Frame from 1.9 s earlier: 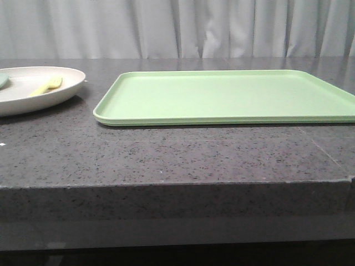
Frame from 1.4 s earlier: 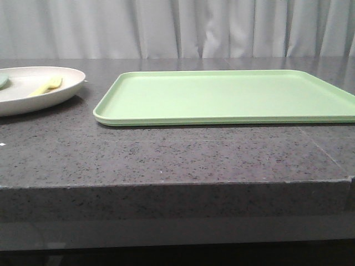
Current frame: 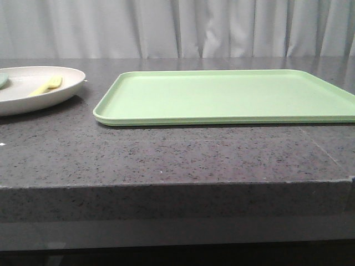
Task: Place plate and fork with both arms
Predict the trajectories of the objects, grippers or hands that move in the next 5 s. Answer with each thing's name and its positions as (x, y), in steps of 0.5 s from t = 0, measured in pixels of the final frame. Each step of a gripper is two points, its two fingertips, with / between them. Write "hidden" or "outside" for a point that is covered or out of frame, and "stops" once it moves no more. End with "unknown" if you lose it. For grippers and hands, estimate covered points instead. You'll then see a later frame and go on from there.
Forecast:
pale pink plate: (17, 91) (17, 91) (17, 91) (17, 91) (17, 91) (17, 91) (17, 91) (19, 88) (30, 73) (42, 58) (115, 52)
yellow fork: (46, 87) (46, 87) (46, 87) (46, 87) (46, 87) (46, 87) (46, 87) (48, 84) (61, 70) (73, 55) (144, 50)
grey-green spoon: (2, 81) (2, 81) (2, 81) (2, 81) (2, 81) (2, 81) (2, 81) (3, 78) (9, 64) (14, 50) (82, 45)
robot's left gripper: outside outside outside outside outside outside outside outside outside outside (40, 43)/(41, 43)

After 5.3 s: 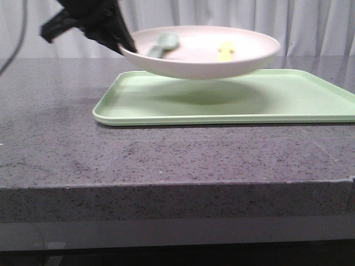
pale pink plate: (200, 52) (222, 74) (230, 84) stops
yellow fork: (226, 53) (244, 76) (251, 85) stops
grey-green spoon: (163, 47) (184, 67) (192, 77) (192, 80) stops
robot's left gripper: (127, 49)/(129, 48) (165, 69)/(166, 69) (161, 77)/(163, 76) (142, 77)/(170, 69) outside outside outside outside stops
robot's right gripper: outside outside outside outside outside outside outside/(340, 1) (253, 42)/(287, 43) (235, 70)/(265, 69) (240, 82)/(259, 81) (244, 81)/(254, 81)

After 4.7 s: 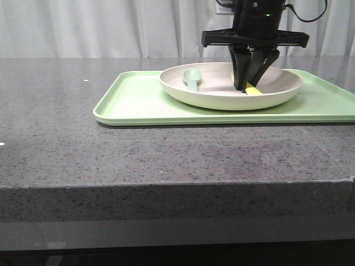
yellow fork: (248, 86) (250, 85) (281, 31) (331, 33) (335, 79) (330, 96) stops
robot's right gripper: (243, 81)/(255, 81) (245, 79)/(254, 79) (268, 24)/(279, 24) (327, 24)/(338, 24) (330, 75)/(341, 75) (314, 86)/(336, 87) (332, 23)/outside outside outside outside outside

